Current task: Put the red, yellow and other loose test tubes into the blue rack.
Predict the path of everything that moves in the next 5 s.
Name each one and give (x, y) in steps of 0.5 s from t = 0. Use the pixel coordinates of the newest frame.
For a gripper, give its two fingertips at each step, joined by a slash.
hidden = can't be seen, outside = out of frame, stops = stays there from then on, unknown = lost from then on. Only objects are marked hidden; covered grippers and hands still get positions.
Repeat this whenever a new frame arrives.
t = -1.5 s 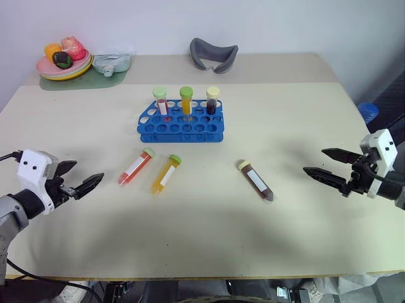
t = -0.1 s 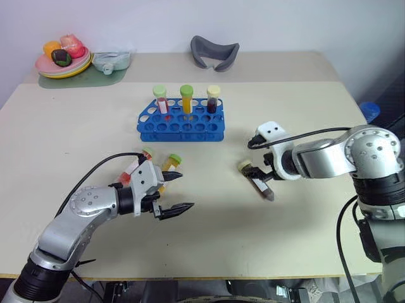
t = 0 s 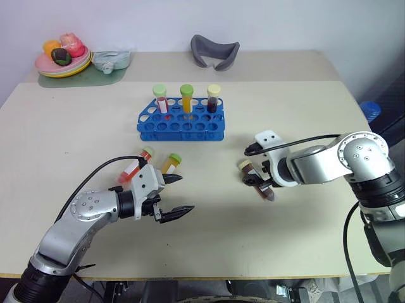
dark brown test tube with cream cap: (256, 181) (256, 181) (256, 181) (253, 176) (242, 154) (205, 109) (209, 106) (206, 110) (208, 112) (210, 114) (213, 117)
left gripper: (184, 177)/(195, 206) (183, 179)/(195, 209) (183, 181)/(194, 212) (181, 180)/(193, 210) (173, 170)/(189, 198) (147, 141)/(172, 157) (144, 139)/(171, 153) (145, 140)/(172, 154) (147, 140)/(173, 156) (149, 142)/(175, 158) (152, 143)/(177, 160)
right gripper: (244, 181)/(258, 170) (243, 180)/(257, 170) (243, 179)/(255, 170) (242, 172)/(252, 165) (230, 149)/(240, 143) (194, 102)/(209, 95) (202, 94)/(218, 91) (197, 100)/(213, 97) (202, 107)/(221, 97) (209, 115)/(229, 97) (215, 124)/(237, 98)

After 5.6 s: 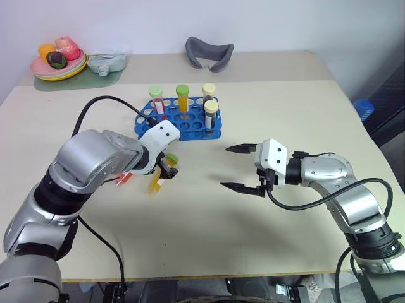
yellow test tube with green cap: (166, 174) (166, 174) (168, 173) (168, 165) (169, 128) (173, 107) (181, 110) (190, 113) (193, 117) (192, 121) (191, 121)
left gripper: (156, 161)/(177, 172) (156, 165)/(174, 175) (164, 166)/(178, 175) (168, 158)/(178, 164) (165, 120)/(180, 123) (166, 97)/(183, 96) (175, 100)/(191, 100) (183, 103)/(199, 104) (184, 103)/(204, 107) (160, 91)/(190, 103) (130, 92)/(162, 108)
right gripper: (220, 183)/(225, 150) (220, 191)/(222, 156) (217, 193)/(219, 157) (215, 190)/(220, 157) (216, 177)/(228, 148) (216, 166)/(231, 139) (216, 163)/(232, 138) (216, 161)/(233, 136) (216, 160)/(234, 135) (217, 159)/(235, 135) (219, 166)/(234, 139)

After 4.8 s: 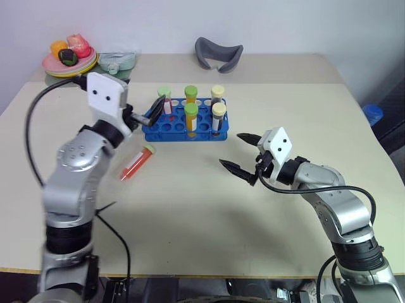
red test tube with pale green cap: (137, 162) (136, 163) (135, 163) (132, 162) (112, 135) (130, 112) (150, 105) (162, 110) (164, 111) (163, 114) (162, 118)
left gripper: (130, 79)/(165, 95) (131, 113)/(158, 128) (132, 147)/(150, 160) (131, 153)/(143, 163) (114, 124)/(123, 131) (127, 100)/(140, 101) (142, 94)/(158, 94) (155, 101)/(171, 102) (156, 101)/(171, 103) (155, 106)/(170, 107) (140, 123)/(159, 127)
right gripper: (219, 159)/(236, 134) (219, 176)/(231, 147) (219, 192)/(226, 159) (219, 196)/(226, 162) (221, 194)/(228, 162) (215, 179)/(226, 149) (212, 171)/(225, 143) (214, 171)/(227, 143) (214, 170)/(228, 143) (214, 170)/(228, 143) (230, 168)/(246, 142)

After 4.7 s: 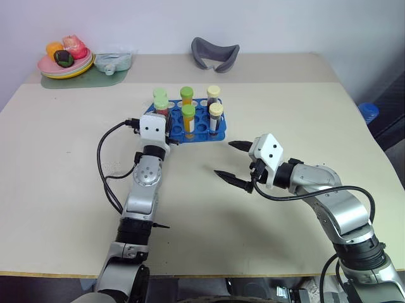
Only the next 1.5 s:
left gripper: (155, 112)/(171, 114) (130, 130)/(150, 135) (104, 147)/(130, 157) (88, 157)/(116, 170)
right gripper: (214, 170)/(228, 143) (241, 166)/(258, 141) (269, 162)/(288, 140) (286, 158)/(306, 139)

